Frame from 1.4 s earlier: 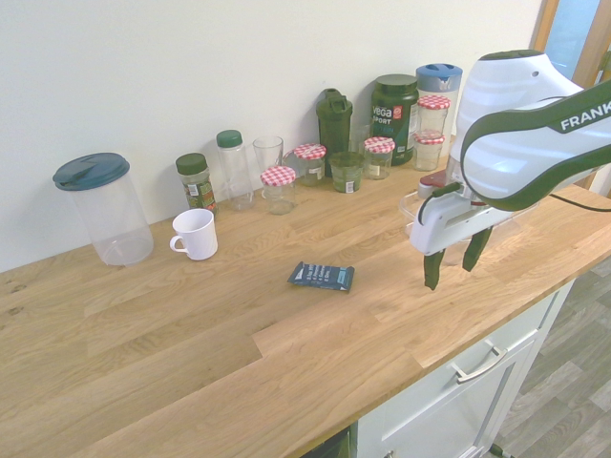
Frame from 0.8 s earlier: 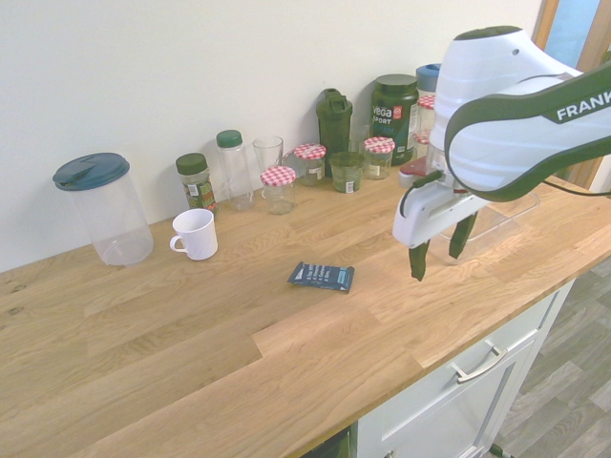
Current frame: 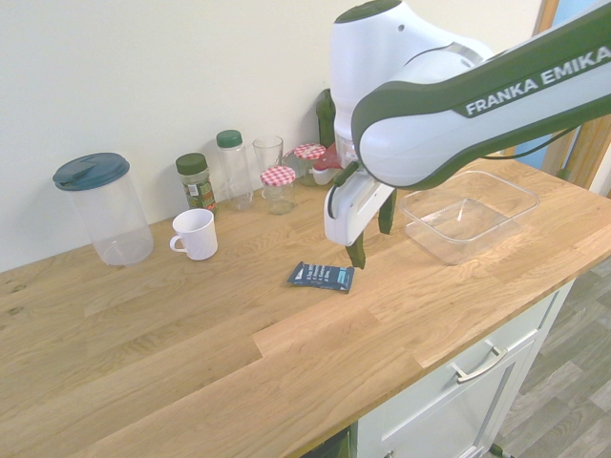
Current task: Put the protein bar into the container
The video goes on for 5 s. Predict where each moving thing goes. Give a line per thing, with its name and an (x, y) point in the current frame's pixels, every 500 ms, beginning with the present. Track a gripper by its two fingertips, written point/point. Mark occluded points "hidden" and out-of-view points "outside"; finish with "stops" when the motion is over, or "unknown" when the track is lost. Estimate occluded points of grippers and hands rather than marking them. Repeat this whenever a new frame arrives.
dark blue protein bar: (322, 277) (322, 277) (322, 277) (322, 277) (322, 277) (322, 277) (324, 275) (325, 271) (325, 266) (330, 239) (364, 196)
white robot gripper with dark fingers: (360, 267)/(386, 233) (341, 273)/(362, 239) (327, 280)/(345, 247) (317, 284)/(334, 253) (314, 287)/(331, 256) (315, 288)/(330, 260) (316, 285)/(326, 263) (316, 280)/(325, 260) (317, 275)/(325, 255) (322, 248)/(330, 228) (354, 203)/(365, 185)

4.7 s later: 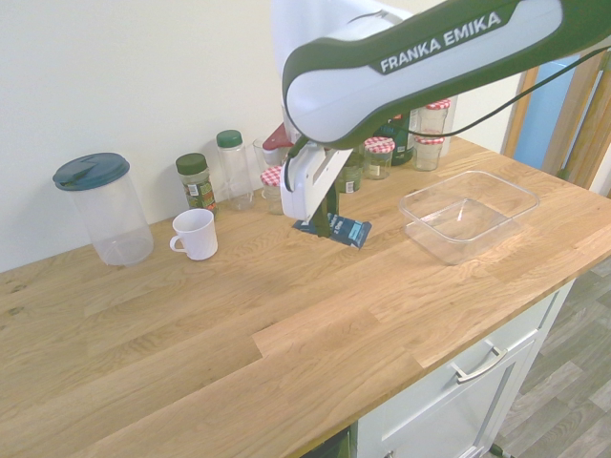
dark blue protein bar: (332, 228) (387, 184) (459, 161) (466, 173) (472, 185) (473, 195) (469, 201) (464, 202) (463, 203) (459, 212) (454, 221)
white robot gripper with dark fingers: (324, 236)/(333, 216) (376, 190)/(388, 173) (448, 166)/(459, 151) (454, 177)/(466, 163) (461, 188)/(473, 176) (463, 197)/(474, 186) (459, 203)/(471, 191) (454, 204)/(467, 192) (454, 205)/(466, 193) (452, 207)/(465, 197) (450, 209)/(463, 202)

